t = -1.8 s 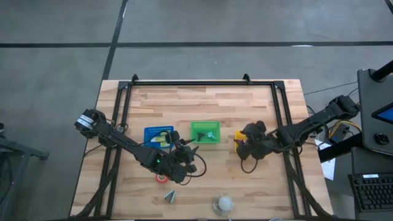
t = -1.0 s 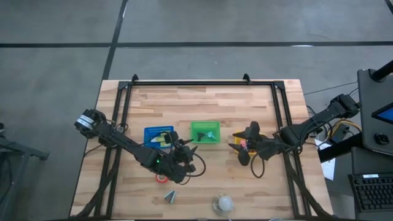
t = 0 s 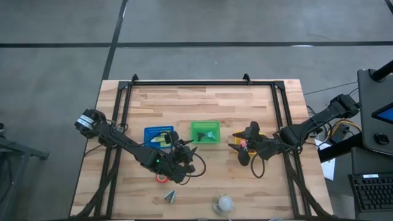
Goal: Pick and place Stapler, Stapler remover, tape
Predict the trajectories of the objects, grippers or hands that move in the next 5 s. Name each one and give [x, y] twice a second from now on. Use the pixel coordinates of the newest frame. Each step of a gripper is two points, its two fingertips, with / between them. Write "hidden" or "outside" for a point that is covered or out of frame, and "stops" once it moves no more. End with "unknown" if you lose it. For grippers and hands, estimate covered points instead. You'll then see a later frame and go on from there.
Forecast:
red tape roll: [161, 177] hidden hidden [162, 177] [163, 177] [166, 172] [180, 156] [192, 142] [197, 137] stops
robot's left gripper: [193, 140]/[197, 146] [182, 159]/[184, 165] [164, 172]/[165, 179] [159, 170]/[160, 176] [162, 172]/[163, 177] [166, 172]/[166, 174] [176, 159]/[177, 161] [191, 137]/[192, 138] [193, 131]/[195, 133] stops
robot's right gripper: [229, 144]/[233, 136] [229, 146]/[233, 137] [229, 146]/[233, 137] [229, 146]/[233, 137] [229, 146]/[233, 137] [229, 146]/[232, 137] [225, 148]/[228, 140] [218, 148]/[222, 139] [207, 150]/[211, 140] [201, 145]/[206, 135] [197, 142]/[201, 135]

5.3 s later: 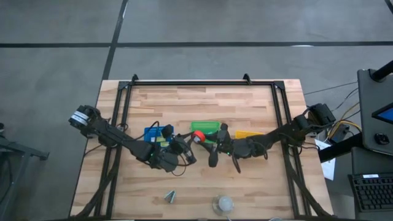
red tape roll: [198, 136] [207, 136] [233, 144] [253, 145] hidden hidden hidden hidden hidden hidden hidden
pink tape roll: hidden hidden hidden [243, 145] [244, 141] [245, 135] [244, 135] [244, 135] hidden hidden hidden
robot's left gripper: [194, 132]/[195, 133] [193, 131]/[196, 135] [193, 131]/[196, 135] [193, 131]/[196, 135] [193, 132]/[196, 136] [193, 133]/[196, 137] [195, 143]/[197, 148] [177, 170]/[178, 174] [167, 190]/[169, 193] [165, 195]/[167, 199] [166, 196]/[168, 200]
robot's right gripper: [198, 141]/[200, 137] [206, 138]/[208, 134] [232, 146]/[233, 142] [254, 148]/[255, 144] [256, 151]/[257, 146] [254, 150]/[256, 144] [253, 148]/[257, 140] [238, 150]/[240, 143] [231, 150]/[232, 142] stops

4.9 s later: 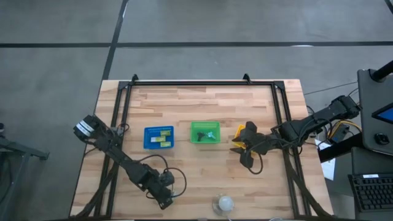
teal staple remover: [170, 196] [174, 190] [188, 166] [197, 150] [203, 138] [206, 131] stops
robot's left gripper: [166, 197]/[168, 200] [170, 196]/[170, 196] [184, 173]/[184, 173] [200, 139]/[201, 139] [201, 125]/[201, 126] [203, 129]/[205, 132] [197, 146]/[197, 147] [166, 141]/[166, 141] [154, 138]/[154, 138] [147, 138]/[147, 139] [150, 132]/[150, 133]
robot's right gripper: [231, 149]/[232, 141] [230, 149]/[232, 141] [230, 148]/[232, 141] [229, 148]/[231, 141] [229, 147]/[231, 139] [229, 147]/[231, 140] [227, 145]/[227, 144] [233, 153]/[233, 153] [249, 146]/[249, 146] [259, 144]/[259, 144] [256, 146]/[256, 146]

